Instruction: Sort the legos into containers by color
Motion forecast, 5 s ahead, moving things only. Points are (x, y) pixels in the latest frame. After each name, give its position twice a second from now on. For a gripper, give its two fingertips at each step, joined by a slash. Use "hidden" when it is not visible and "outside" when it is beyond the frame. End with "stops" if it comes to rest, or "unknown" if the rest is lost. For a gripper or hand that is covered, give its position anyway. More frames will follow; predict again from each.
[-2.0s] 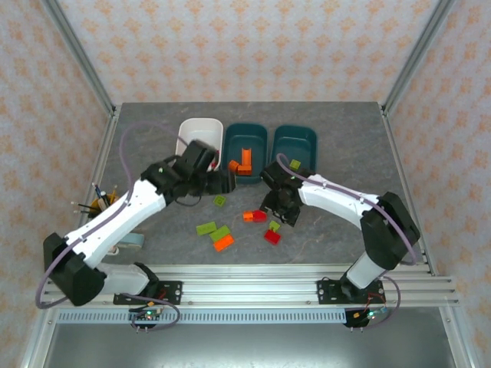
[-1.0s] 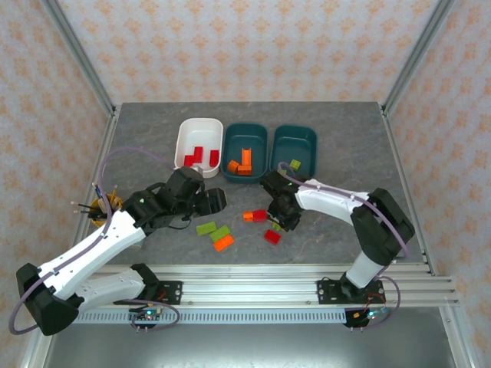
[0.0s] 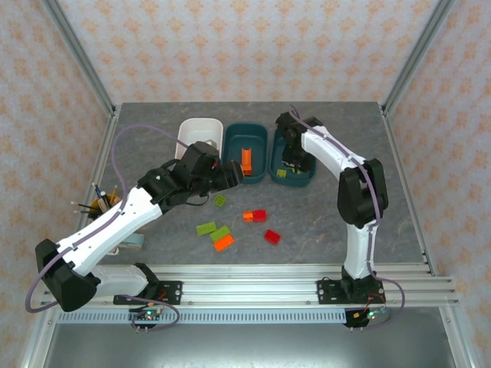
robot's left gripper: (218, 179)/(238, 172) (216, 178)/(236, 171) (205, 187)/(226, 180) (203, 216)/(224, 212) (209, 242)/(229, 248) (210, 245)/(229, 252) (217, 245)/(230, 251) (220, 244)/(233, 251) (224, 245)/(232, 250) (238, 219)/(247, 222) (236, 166)/(245, 165)
robot's right gripper: (295, 167)/(302, 169) (294, 169)/(305, 172) (287, 149)/(302, 153) (274, 181)/(291, 181) (277, 217)/(294, 217) (276, 216)/(293, 217) (276, 216)/(292, 217) (274, 216)/(290, 217) (275, 216)/(291, 217) (280, 207)/(296, 209) (277, 176)/(292, 182)

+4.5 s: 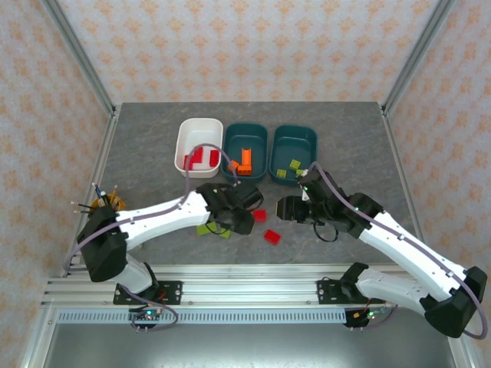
long green lego: (226, 228) (226, 228) (226, 228) (226, 228) (226, 228) (226, 228) (226, 228) (226, 228) (227, 228) (235, 213) (266, 171)
robot's left gripper: (238, 224)/(247, 227) (234, 168)/(244, 167) (256, 159)/(264, 157) (251, 162)/(264, 159) (241, 149)/(259, 145) (186, 190)/(207, 184) (160, 217)/(180, 209) (159, 222)/(179, 215) (161, 224)/(181, 217) (176, 224)/(195, 218) (205, 202)/(224, 196)
robot's right gripper: (280, 209)/(295, 211) (277, 179)/(293, 183) (278, 166)/(291, 175) (276, 164)/(289, 173) (270, 169)/(285, 175) (239, 205)/(254, 207) (226, 220)/(242, 224) (223, 220)/(237, 226) (225, 223)/(234, 227) (230, 216)/(237, 219) (272, 160)/(279, 163)

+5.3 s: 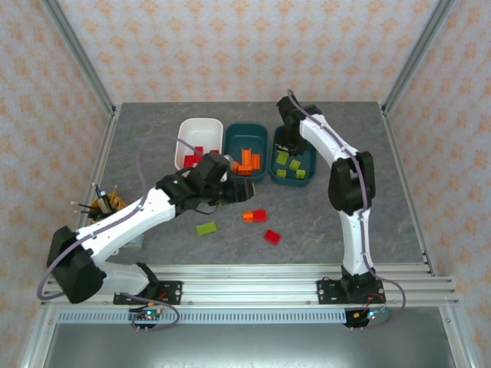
long green lego: (283, 156) (282, 166) (282, 166) (282, 166) (282, 166) hidden hidden hidden hidden hidden (282, 166)
red lego: (259, 215) (259, 215) (259, 215) hidden hidden hidden hidden hidden (209, 144) stops
small orange lego: (248, 216) (248, 216) (248, 216) (248, 222) (249, 234) stops
robot's left gripper: (231, 194)/(250, 190) (245, 201)/(264, 202) (248, 202)/(262, 214) (251, 211)/(260, 226) (255, 213)/(260, 220) (247, 179)/(254, 184) (198, 146)/(206, 146) (202, 144)/(210, 143) (199, 143)/(213, 142) (170, 143)/(191, 134) (150, 207)/(170, 194)
robot's right gripper: (282, 151)/(288, 153) (277, 155)/(289, 160) (294, 149)/(309, 156) (305, 193)/(319, 202) (305, 195)/(319, 205) (293, 195)/(306, 202) (246, 179)/(260, 183) (238, 170)/(251, 175) (236, 175)/(250, 179) (212, 193)/(231, 193) (213, 199)/(231, 203)

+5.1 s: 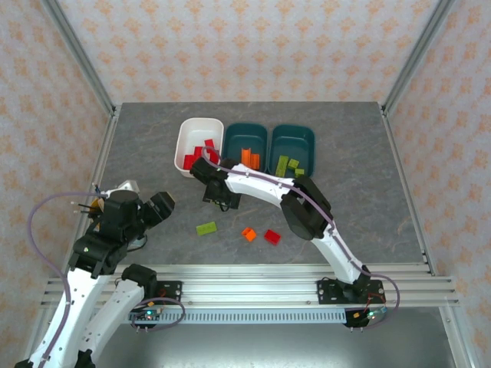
small green lego: (219, 201) hidden hidden (292, 144) (294, 149) stops
red lego: (272, 237) (272, 237) (272, 237) (272, 237) (272, 237) (272, 237) (272, 237) (274, 236) (276, 236) (272, 220) (234, 178)
robot's left gripper: (149, 211)/(168, 198) (153, 216)/(172, 204) (171, 202)/(190, 191) (218, 176)/(239, 170) (225, 176)/(246, 170) (229, 189)/(250, 182) (255, 230)/(274, 215) (268, 242)/(279, 228) (272, 242)/(280, 231) (275, 231)/(280, 225) (228, 166)/(234, 160)
robot's right gripper: (214, 199)/(231, 203) (219, 201)/(226, 203) (235, 178)/(242, 179) (289, 146)/(295, 148) (291, 150)/(301, 154) (285, 137)/(299, 141) (297, 201)/(315, 202) (304, 209)/(323, 210) (303, 209)/(322, 210) (302, 205)/(321, 207) (276, 182)/(295, 184)

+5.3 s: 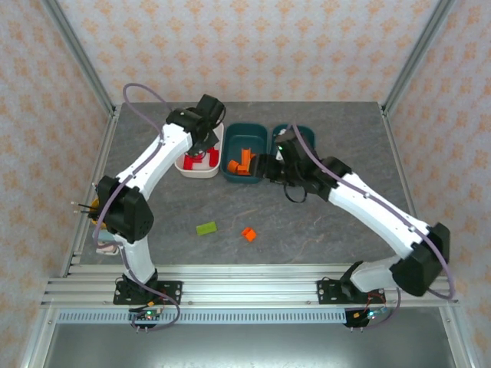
red lego: (199, 154) hidden hidden (197, 140) stops
long green lego: (206, 228) (206, 228) (206, 228) (206, 228) (206, 228) hidden hidden hidden (214, 220) hidden (285, 142)
robot's left gripper: (196, 149)/(203, 145) (191, 136)/(197, 133) (194, 142)/(201, 140) (189, 141)/(204, 137) (155, 140)/(177, 128) (126, 203)/(151, 182) (126, 212)/(150, 190) (138, 210)/(160, 190) (142, 232)/(164, 211) (170, 223)/(187, 203) (207, 186)/(228, 171)
robot's right gripper: (253, 167)/(270, 171) (231, 153)/(247, 161) (225, 146)/(247, 158) (225, 151)/(248, 159) (204, 216)/(229, 207) (203, 240)/(220, 220) (205, 233)/(219, 215) (210, 223)/(220, 214) (212, 220)/(219, 216) (228, 186)/(235, 183) (282, 142)/(288, 144)

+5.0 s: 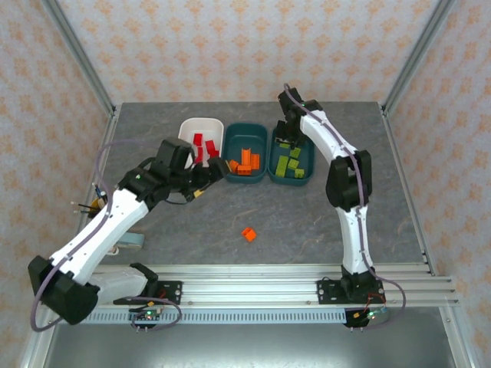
small orange lego: (249, 234) (249, 234) (249, 234) (249, 234) (249, 234) hidden hidden hidden hidden hidden (240, 144)
robot's left gripper: (206, 187)/(227, 171) (220, 172)/(244, 160) (222, 176)/(247, 167) (227, 222)/(251, 213) (241, 244)/(261, 229) (245, 241)/(253, 234) (244, 217)/(251, 212) (234, 147)/(243, 144) (231, 139)/(239, 137) (236, 145)/(243, 143) (233, 140)/(248, 135)
robot's right gripper: (282, 142)/(288, 143) (278, 145)/(289, 149) (278, 138)/(291, 143) (277, 194)/(295, 198) (284, 209)/(304, 214) (287, 213)/(307, 218) (286, 210)/(305, 216) (279, 149)/(296, 163) (276, 132)/(291, 150) (275, 135)/(290, 153) (277, 140)/(296, 155)

